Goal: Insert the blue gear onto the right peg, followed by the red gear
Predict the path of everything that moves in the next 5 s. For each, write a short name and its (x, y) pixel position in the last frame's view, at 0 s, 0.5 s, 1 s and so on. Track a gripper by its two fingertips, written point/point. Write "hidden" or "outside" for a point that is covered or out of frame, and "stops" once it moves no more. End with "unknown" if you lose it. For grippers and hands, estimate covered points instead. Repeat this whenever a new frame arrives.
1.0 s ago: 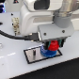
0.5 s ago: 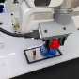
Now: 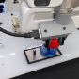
red gear: (54, 44) (54, 43) (54, 43) (53, 43) (52, 45) (52, 45) (52, 42) (51, 44) (52, 44) stops
robot gripper: (48, 47)/(61, 45) (47, 47)/(61, 44) (47, 46)/(61, 44) (47, 46)/(60, 44) (46, 48)/(59, 46) (46, 48)/(59, 45) (45, 45)/(59, 43) (45, 47)/(58, 45) (45, 48)/(59, 45) (46, 47)/(59, 45) (46, 48)/(59, 45)

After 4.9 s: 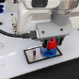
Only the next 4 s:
red gear: (52, 44) (52, 45) (52, 45) (52, 43) (51, 45) (50, 46) (51, 47) (51, 48) (50, 49)
robot gripper: (46, 47)/(59, 45) (45, 48)/(59, 46) (45, 48)/(59, 46) (46, 46)/(59, 44) (45, 48)/(58, 45) (44, 49)/(57, 47) (44, 51)/(57, 48) (44, 51)/(57, 49) (43, 52)/(59, 49)

